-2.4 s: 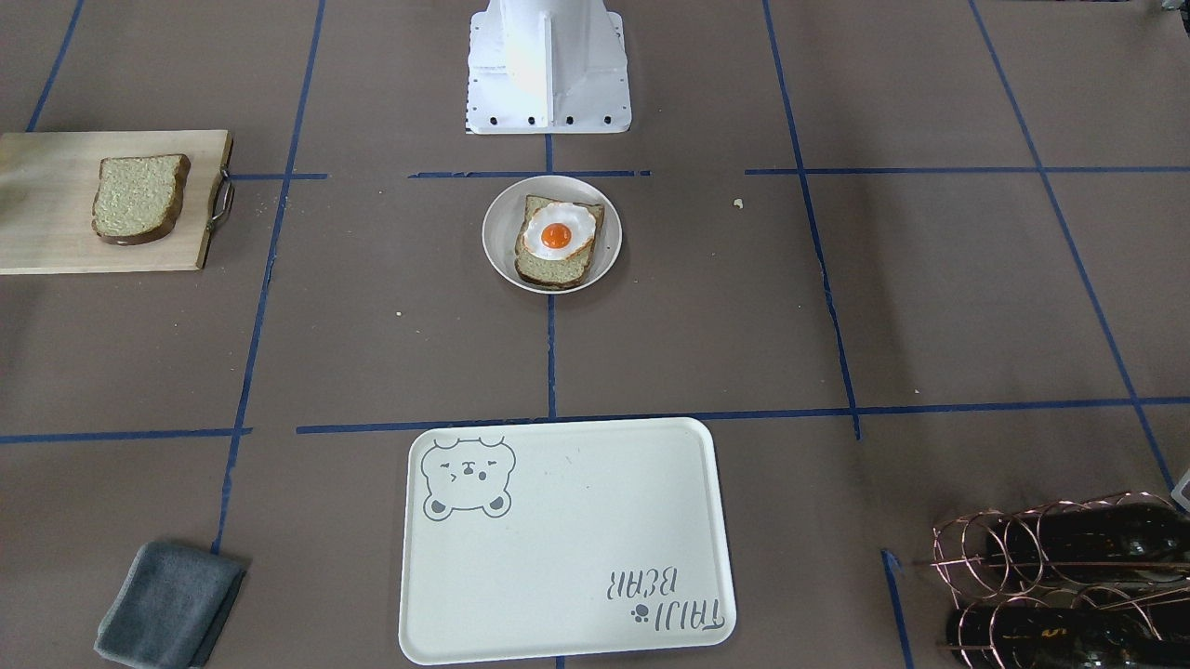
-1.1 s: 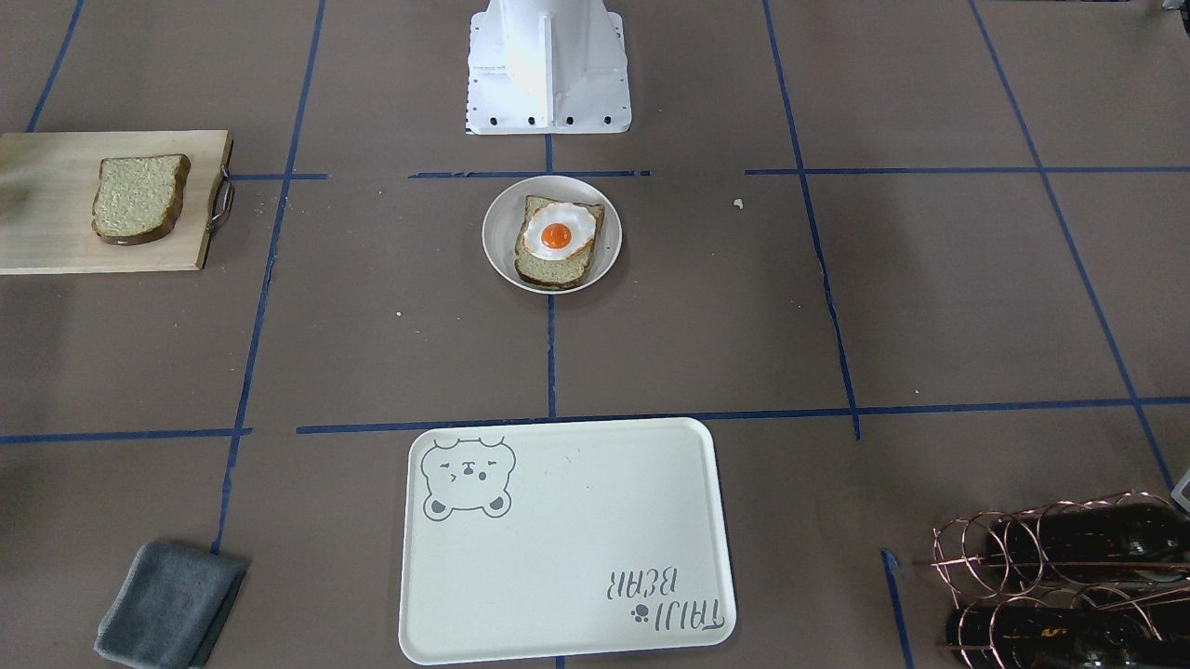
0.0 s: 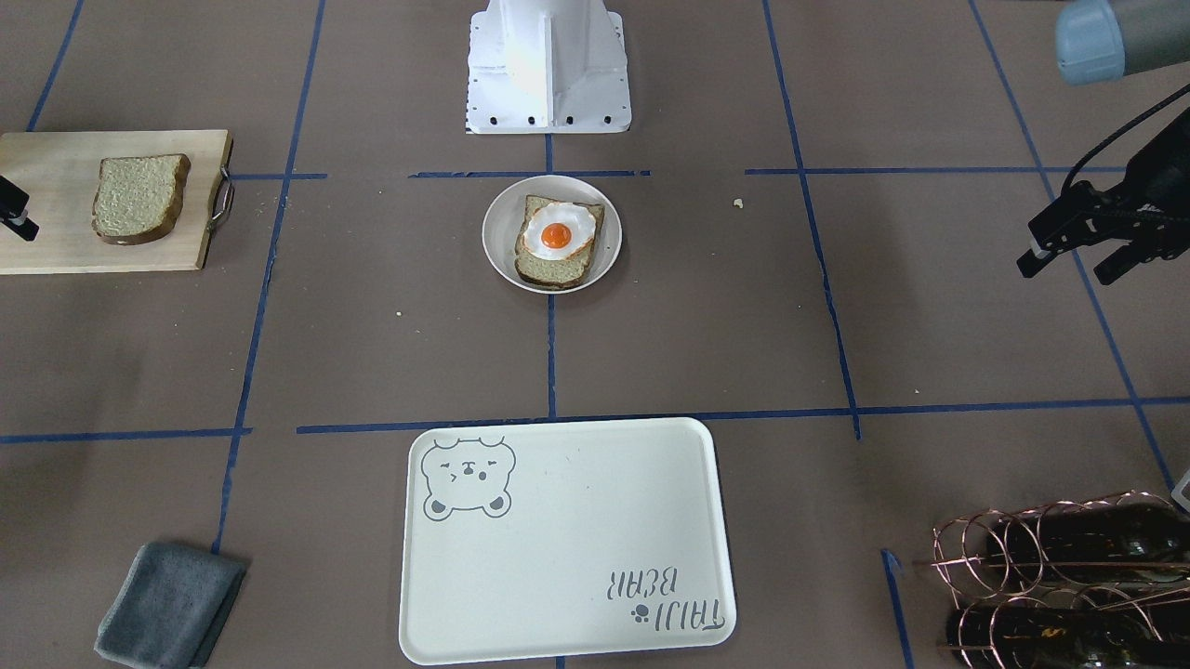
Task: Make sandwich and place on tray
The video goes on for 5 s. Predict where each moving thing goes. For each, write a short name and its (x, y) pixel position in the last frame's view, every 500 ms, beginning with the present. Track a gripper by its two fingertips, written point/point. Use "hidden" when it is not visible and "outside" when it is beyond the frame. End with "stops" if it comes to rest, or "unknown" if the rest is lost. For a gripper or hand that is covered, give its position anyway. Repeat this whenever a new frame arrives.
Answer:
plain bread slice: (139, 199) (139, 199) (139, 199) (139, 199) (139, 199) (139, 199) (138, 199) (136, 199) (198, 205) (283, 212) (368, 220)
robot's left gripper: (1098, 279)/(1026, 271) (1044, 276)/(975, 267) (1034, 273)/(966, 264) (1032, 273)/(964, 263) (1032, 273)/(964, 263) (1032, 273)/(964, 263) (1034, 273)/(965, 264) stops
robot's right gripper: (31, 238)/outside (50, 191)/outside (88, 195)/(23, 200) (114, 208)/(54, 211) (121, 200)/(62, 204) (117, 191)/(70, 195) (119, 198)/(87, 200) (111, 200)/(101, 201) (124, 192)/(116, 194) (159, 183)/(156, 184) (297, 212)/(294, 214)

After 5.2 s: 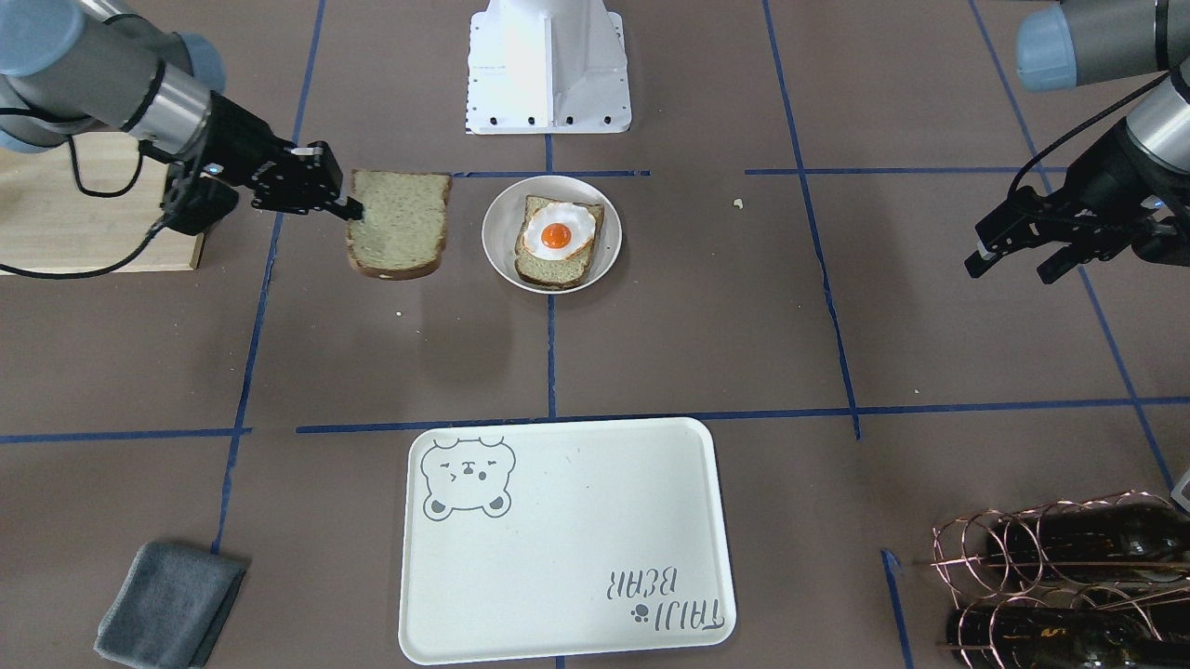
plain bread slice: (398, 223) (505, 215) (542, 217) (545, 222) (542, 225) stops
robot's left gripper: (1039, 278)/(971, 272) (1041, 280)/(974, 274) (1041, 282)/(974, 277) (1041, 290)/(975, 285) (996, 294)/(930, 289) (848, 285)/(783, 281) (733, 256)/(674, 254) (678, 241)/(633, 240) (648, 230)/(611, 229) (628, 229)/(601, 228) (615, 229)/(609, 229)
robot's right gripper: (365, 217)/(363, 218) (500, 199)/(498, 200) (520, 205)/(517, 206) (512, 226)/(507, 227) (501, 239)/(447, 243) (388, 268)/(315, 265) (232, 279)/(147, 286) (127, 279)/(40, 291) (92, 273)/(5, 287) stops

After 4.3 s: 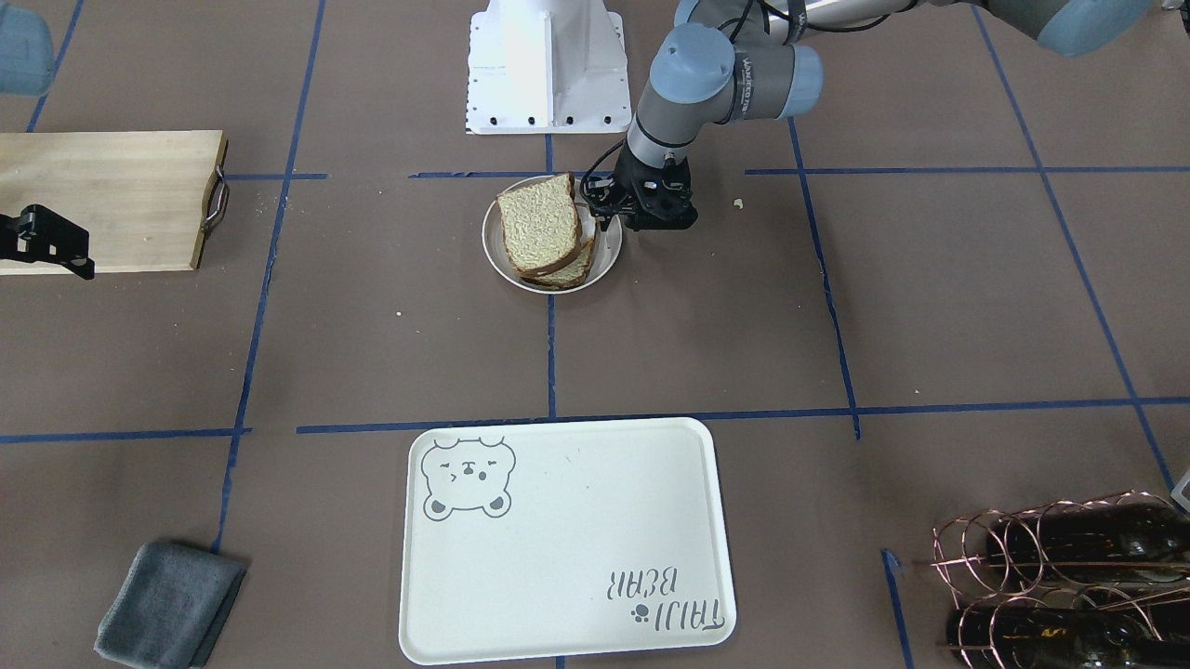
plain bread slice: (539, 225) (535, 225) (532, 230) (534, 246) (541, 294) (555, 398) (565, 493) (550, 522) stops
round white plate: (550, 234) (548, 235) (547, 240) (549, 254) (554, 297) (564, 395) (571, 484) (558, 517) stops
bread slice with fried egg: (558, 240) (555, 241) (553, 246) (557, 260) (563, 304) (571, 397) (576, 483) (562, 513) stops
robot's left gripper: (633, 227)/(601, 226) (622, 230)/(604, 230) (611, 229)/(609, 229) (620, 232)/(617, 232) (624, 257)/(622, 257) (629, 338)/(627, 339) (617, 422)/(615, 424) (603, 447)/(602, 449) (601, 445)/(599, 448) (641, 409)/(606, 442) (729, 340)/(678, 362)
robot's right gripper: (88, 272)/(2, 286) (86, 272)/outside (80, 272)/outside (71, 272)/outside (67, 272)/outside (60, 273)/outside (55, 275)/outside (55, 275)/outside (55, 275)/outside (55, 275)/outside (15, 272)/outside

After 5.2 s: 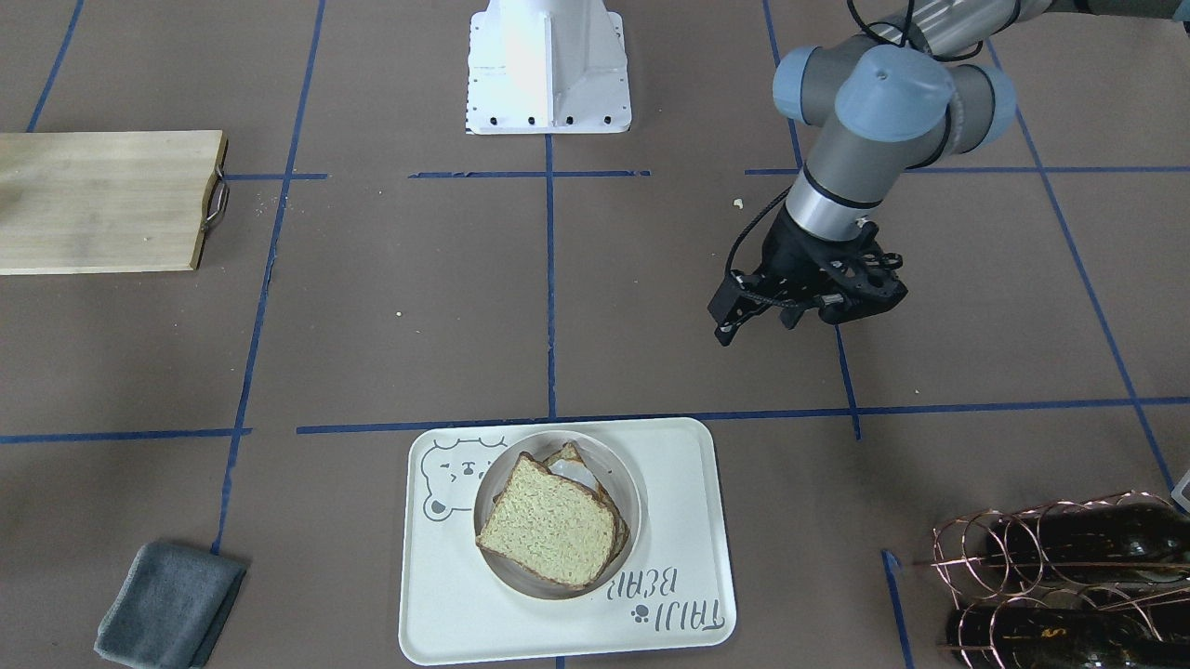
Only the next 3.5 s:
robot's left gripper: (783, 326)/(723, 341) (977, 332)/(899, 333) outside/(1104, 304) outside outside outside stops

